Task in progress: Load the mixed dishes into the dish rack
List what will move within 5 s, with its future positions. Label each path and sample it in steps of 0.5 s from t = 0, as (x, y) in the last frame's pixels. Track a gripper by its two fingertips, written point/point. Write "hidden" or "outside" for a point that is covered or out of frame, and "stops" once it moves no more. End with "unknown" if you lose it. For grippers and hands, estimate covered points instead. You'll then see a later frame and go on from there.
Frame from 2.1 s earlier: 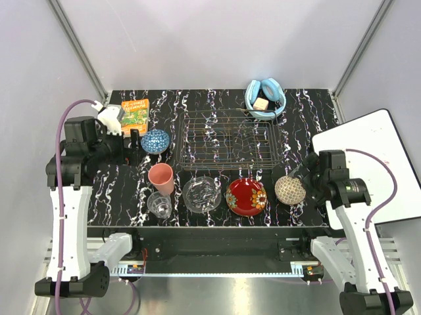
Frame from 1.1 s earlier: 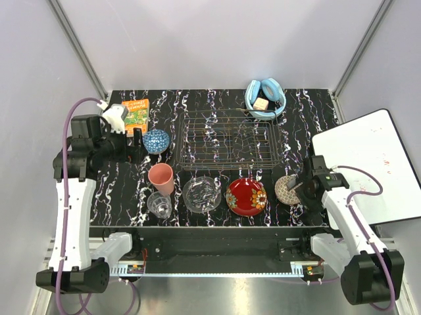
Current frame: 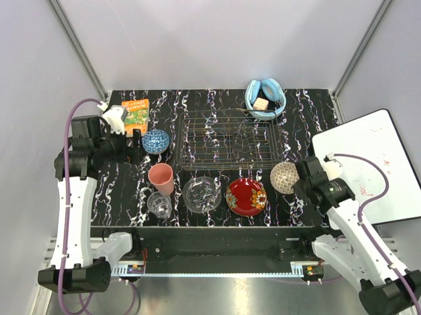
beige patterned bowl: (286, 178) (285, 147) hidden (267, 124) (264, 128) (264, 131) stops
left gripper: (137, 163)/(137, 130) (137, 162)/(137, 129) (136, 163)/(136, 130) (137, 163)/(137, 129) (136, 163)/(137, 130) (139, 162)/(140, 131) (148, 158)/(152, 132) (159, 157)/(167, 138) (163, 158)/(169, 144) (157, 151)/(162, 144) (171, 145)/(175, 140)
right gripper: (293, 181)/(295, 188) (277, 140)/(280, 147) (261, 122)/(264, 129) (262, 122)/(264, 129) (260, 125)/(262, 132) (258, 123)/(260, 136) (266, 129)/(268, 153) (279, 144)/(279, 178) (278, 151)/(279, 183) (279, 154)/(279, 186) (280, 155)/(278, 186)

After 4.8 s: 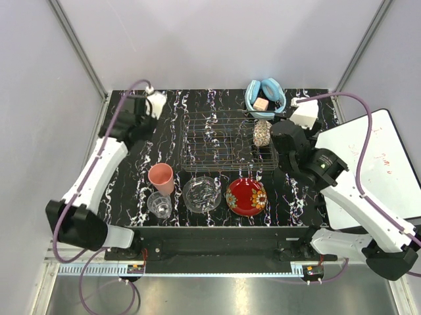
blue and red patterned bowl: hidden (236, 154) (252, 145) (267, 143) (268, 154) stops
left gripper: (143, 139)/(147, 134) (219, 154)/(224, 151) (253, 146)/(257, 143) (270, 142)/(272, 140) (272, 155)/(274, 152) (277, 156)/(268, 135) (259, 152)/(256, 130) (214, 157)/(220, 133) (180, 160)/(193, 135) (177, 159)/(191, 135) (172, 163)/(186, 140)
right gripper: (278, 154)/(278, 186) (282, 156)/(278, 185) (282, 158)/(278, 188) (282, 158)/(278, 190) (283, 157)/(279, 188) (283, 158)/(279, 189) (277, 161)/(278, 190) (266, 183)/(270, 201) (255, 197)/(263, 207) (257, 200)/(260, 206) (256, 200)/(259, 204)

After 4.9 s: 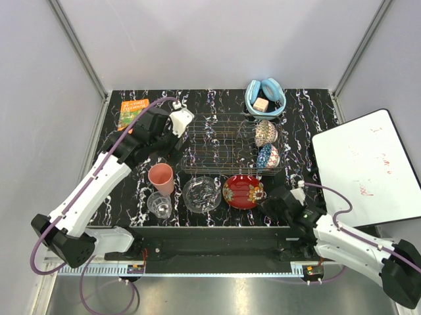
red floral plate: (243, 192) (240, 196) (235, 187) (237, 139) (237, 122) (240, 129) (242, 133) (243, 133) (244, 134) stops
left gripper: (172, 163)/(186, 140) (172, 162)/(185, 139) (170, 160)/(184, 136) (162, 156)/(172, 129) (160, 158)/(169, 131) (159, 157)/(168, 130) (159, 157)/(167, 129) stops
right gripper: (257, 201)/(259, 205) (255, 197)/(259, 201) (253, 183)/(257, 187) (247, 140)/(250, 138) (243, 125)/(246, 120) (245, 131)/(247, 126) (247, 135)/(249, 131) (247, 135)/(249, 131) (247, 137)/(249, 132) (246, 142)/(249, 134) (242, 148)/(249, 132)

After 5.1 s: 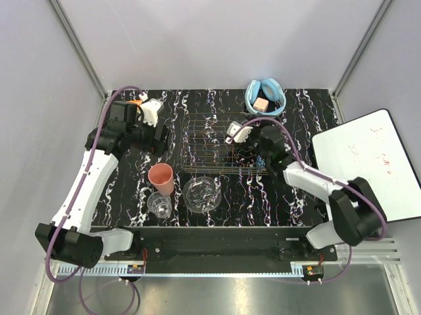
clear glass plate: (202, 194) (202, 194) (202, 194) (202, 194) (200, 194) (195, 194) (194, 194) (194, 192) (204, 192) (234, 144) (249, 144)
left gripper: (159, 156)/(166, 127) (155, 159)/(161, 131) (151, 162)/(157, 133) (151, 163)/(157, 134) (151, 165)/(158, 137) stops
right gripper: (241, 148)/(249, 133) (237, 155)/(234, 135) (228, 187)/(243, 167) (227, 199)/(233, 176) (220, 198)/(223, 182) (215, 197)/(217, 185) (211, 195)/(213, 188) (210, 192)/(212, 188) (222, 188)/(223, 184) (246, 154)/(249, 149) (251, 148)/(256, 141)

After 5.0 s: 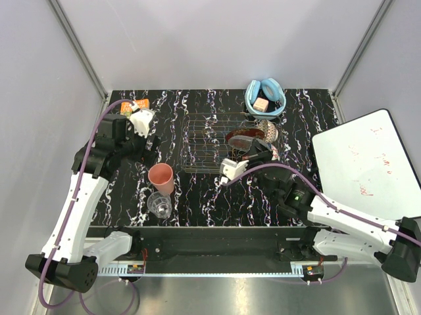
clear glass plate: (249, 144) (250, 145) (247, 149) (247, 151) (247, 156) (247, 156) (247, 156) (247, 156) (247, 156) hidden hidden
pink cup: (162, 179) (162, 179) (162, 179) (162, 179) (162, 179) (162, 179) (162, 179) (162, 179) (155, 169) (169, 150) (180, 141)
left gripper: (149, 165)/(157, 137) (149, 165)/(157, 137) (150, 164)/(157, 136) (150, 163)/(157, 135) (150, 165)/(156, 137) (145, 178)/(154, 153) (147, 184)/(157, 162) (151, 182)/(159, 169) (144, 170)/(150, 164) (152, 137)/(158, 143) (162, 124)/(162, 135)
right gripper: (251, 148)/(256, 141) (250, 148)/(255, 142) (249, 150)/(252, 144) (248, 153)/(252, 146) (246, 160)/(251, 148) (249, 162)/(249, 144) (250, 172)/(249, 148) (248, 177)/(248, 153) (244, 178)/(245, 153) (223, 173)/(208, 159) (212, 165)/(204, 157)

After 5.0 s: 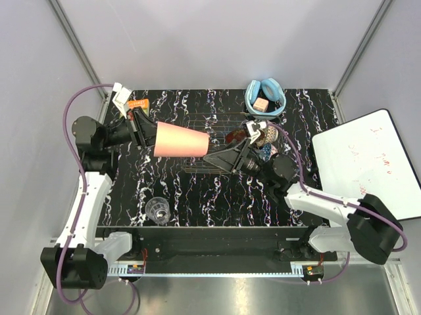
pink cup: (180, 140) (181, 146) (180, 148) (181, 147) (198, 124) (209, 135) (205, 143) (198, 142) stops
left gripper: (162, 123)/(162, 135) (164, 130)/(162, 141) (164, 132)/(162, 143) (160, 134)/(158, 145) (137, 161)/(151, 145) (137, 177)/(150, 162) (138, 182)/(146, 160) (139, 185)/(147, 161) (140, 188)/(147, 164) (136, 200)/(146, 178) (134, 207)/(148, 187)
right gripper: (212, 165)/(204, 157) (203, 157)/(200, 151) (197, 155)/(192, 148) (194, 155)/(190, 148) (201, 130)/(205, 115) (199, 137)/(212, 126) (195, 142)/(208, 131) (189, 139)/(203, 130) (184, 144)/(206, 130) (191, 134)/(210, 123) (202, 138)/(219, 128)

